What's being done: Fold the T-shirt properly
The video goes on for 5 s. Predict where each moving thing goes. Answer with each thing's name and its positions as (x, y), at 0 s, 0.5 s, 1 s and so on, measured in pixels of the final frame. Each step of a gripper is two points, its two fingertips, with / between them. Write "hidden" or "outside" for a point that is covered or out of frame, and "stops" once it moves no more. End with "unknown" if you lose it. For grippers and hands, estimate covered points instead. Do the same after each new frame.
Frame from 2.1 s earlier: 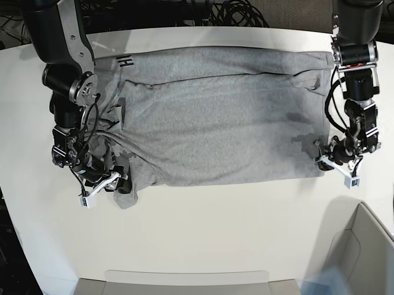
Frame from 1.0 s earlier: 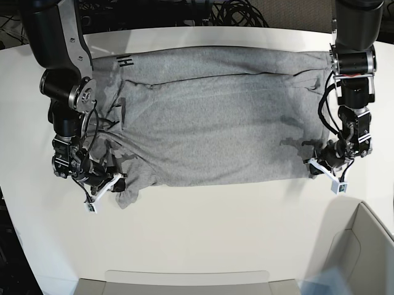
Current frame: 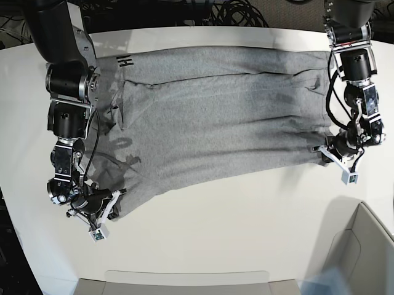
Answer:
grey printed T-shirt: (196, 120) (195, 114) (195, 106) (197, 97) (195, 93) (192, 90) (190, 88) stops
robot's left gripper: (320, 157)/(318, 157) (330, 152)/(328, 152) (327, 132)/(326, 132) (325, 119)/(324, 119) (334, 101)/(333, 100) (329, 88)/(328, 88) (329, 86)/(328, 86) (333, 80)/(324, 78) (337, 87)/(319, 84) (338, 74)/(319, 69) (330, 74)/(317, 70)
robot's right gripper: (114, 213)/(113, 213) (106, 199)/(105, 200) (99, 180)/(99, 181) (88, 160)/(87, 161) (85, 143)/(84, 144) (81, 122)/(80, 123) (87, 98)/(86, 99) (90, 91)/(87, 92) (95, 89)/(82, 95) stops

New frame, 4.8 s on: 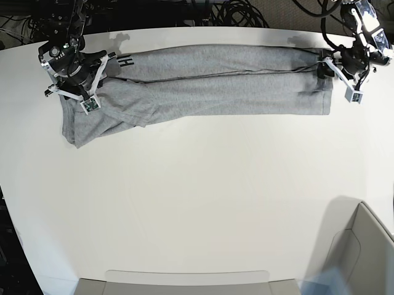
grey printed T-shirt: (189, 86) (191, 90) (212, 95) (235, 96) (234, 96) (224, 96) (216, 96) (212, 96) stops
robot's left gripper: (337, 75)/(319, 70) (316, 76)/(313, 76) (353, 93)/(351, 93) (374, 106)/(372, 105) (355, 104)/(352, 103) (312, 106)/(309, 104) (289, 94)/(287, 93) (273, 90)/(271, 88) (266, 93)/(253, 83) (263, 95)/(261, 93) (299, 88)/(298, 88)
robot's right gripper: (96, 86)/(83, 92) (103, 85)/(90, 92) (109, 88)/(96, 94) (119, 89)/(106, 96) (124, 92)/(111, 99) (123, 93)/(110, 100) (123, 92)/(110, 99) (123, 93)/(110, 99) (123, 93)/(110, 100) (122, 96)/(109, 103) (132, 116)/(118, 122)

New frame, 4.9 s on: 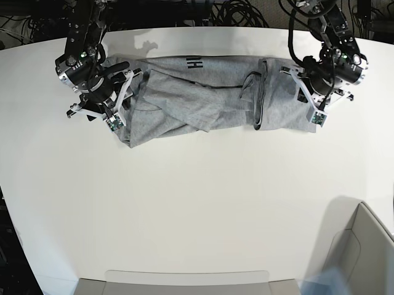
grey printed T-shirt: (212, 96) (212, 96) (207, 97) (205, 98) (203, 98) (203, 98) (174, 109) (189, 109) (203, 108) (210, 107) (212, 107)
robot's left gripper: (300, 95)/(300, 95) (294, 79)/(293, 79) (282, 80)/(281, 79) (279, 80)/(278, 80) (279, 80)/(278, 80) (277, 79)/(277, 79) (276, 88)/(275, 87) (321, 75)/(320, 75) (338, 62)/(337, 62) stops
robot's right gripper: (124, 110)/(110, 117) (145, 121)/(126, 129) (124, 110)/(109, 111) (107, 104)/(93, 103) (135, 108)/(123, 108) (138, 109)/(135, 109) (101, 130)/(98, 130) (134, 136)/(131, 136) (197, 125)/(194, 126) (219, 125)/(216, 126) (238, 109)/(226, 117)

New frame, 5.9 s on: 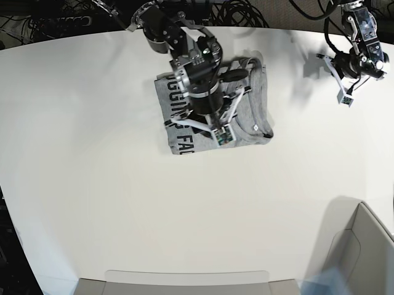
grey printed T-shirt: (217, 107) (217, 107) (217, 107) (231, 113) (238, 120) (241, 126) (249, 133) (299, 140) (315, 140) stops
robot's left gripper: (327, 71)/(326, 71) (259, 103)/(259, 102) (227, 81)/(226, 80) (253, 96)/(253, 95) (288, 151)/(288, 151) (231, 130)/(231, 130) (233, 111)/(233, 111) (296, 113)/(295, 113) (323, 133)/(323, 133) (329, 105)/(329, 105) (317, 48)/(317, 48)
robot's right gripper: (214, 137)/(206, 139) (163, 149)/(163, 149) (165, 140)/(165, 140) (186, 110)/(185, 110) (208, 114)/(208, 114) (125, 143)/(124, 143) (122, 132)/(121, 132) (124, 132)/(123, 132) (132, 148)/(131, 148) (138, 101)/(137, 102) (127, 66)/(127, 66)

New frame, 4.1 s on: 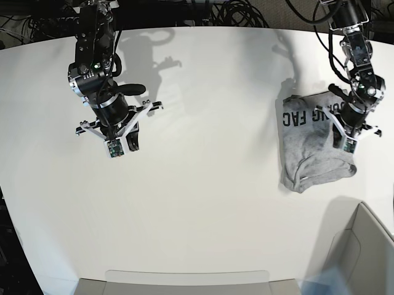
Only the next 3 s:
robot's left gripper: (332, 146)/(332, 146) (320, 87)/(319, 87) (317, 38)/(316, 38) (310, 3)/(310, 3) outside outside outside
robot's right gripper: (132, 144)/(131, 145) (138, 91)/(137, 91) (129, 62)/(128, 62) (130, 19)/(130, 19) (102, 6)/(101, 6) outside outside

